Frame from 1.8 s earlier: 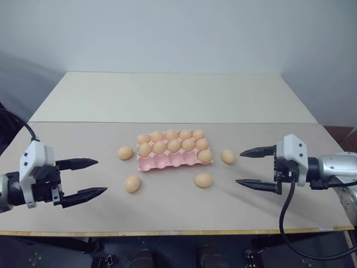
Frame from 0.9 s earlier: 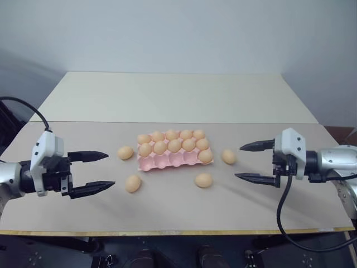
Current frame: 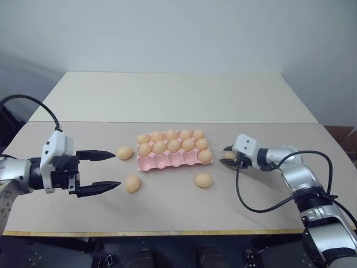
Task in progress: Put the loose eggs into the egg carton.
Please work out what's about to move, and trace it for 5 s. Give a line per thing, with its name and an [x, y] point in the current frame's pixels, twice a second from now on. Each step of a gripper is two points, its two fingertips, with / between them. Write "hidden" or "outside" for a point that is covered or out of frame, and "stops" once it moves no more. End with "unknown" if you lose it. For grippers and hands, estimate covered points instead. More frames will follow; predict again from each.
brown egg: [230, 156] [204, 152] [189, 152] [190, 156] [190, 156] [190, 156] [190, 156] [190, 156] hidden hidden [189, 156]
brown egg: [204, 180] [204, 180] [204, 180] [204, 180] [204, 180] [204, 180] [203, 181] [193, 172] [176, 157] [175, 158] [173, 159]
left gripper: [116, 155]/[121, 183] [120, 148]/[125, 175] [122, 144]/[127, 171] [115, 148]/[120, 175] [102, 158]/[106, 185] [107, 165]/[109, 193] [119, 166]/[119, 196] [113, 160]/[116, 188] [102, 151]/[110, 177] [97, 152]/[104, 179] [95, 152]/[99, 181]
right gripper: [224, 149]/[219, 160] [196, 144]/[193, 155] [181, 140]/[177, 154] [203, 143]/[197, 167] [237, 154]/[234, 182] [225, 163]/[224, 192] [197, 172]/[197, 194] [187, 164]/[186, 178] [172, 146]/[167, 163] [211, 146]/[208, 171] [248, 150]/[248, 180]

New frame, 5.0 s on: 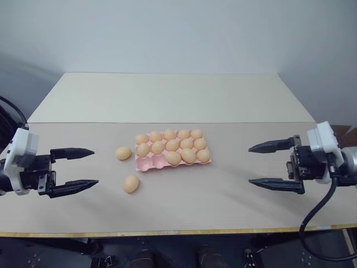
brown egg: [131, 184] [133, 184] [133, 184] [132, 182] [131, 168] [150, 158] [163, 159] stops
left gripper: [95, 152]/[99, 181] [95, 156]/[100, 184] [117, 164]/[125, 188] [134, 171]/[143, 186] [140, 160]/[146, 173] [159, 147]/[165, 162] [153, 143]/[161, 164] [110, 148]/[119, 172] [86, 149]/[96, 175] [104, 135]/[119, 151] [123, 138]/[136, 151]
right gripper: [248, 150]/[248, 180] [243, 147]/[242, 178] [241, 146]/[240, 177] [239, 145]/[237, 176] [238, 145]/[236, 176] [236, 145]/[234, 176] stops

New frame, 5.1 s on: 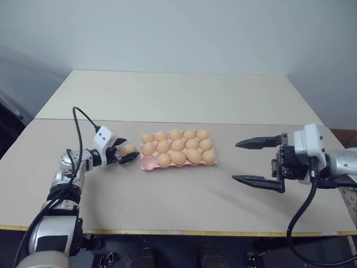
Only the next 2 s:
brown egg: [128, 151] [129, 151] [139, 157] [148, 161] [146, 162]
left gripper: [127, 140]/[139, 152] [132, 144]/[141, 153] [149, 149]/[152, 162] [144, 144]/[151, 165] [101, 145]/[109, 169]

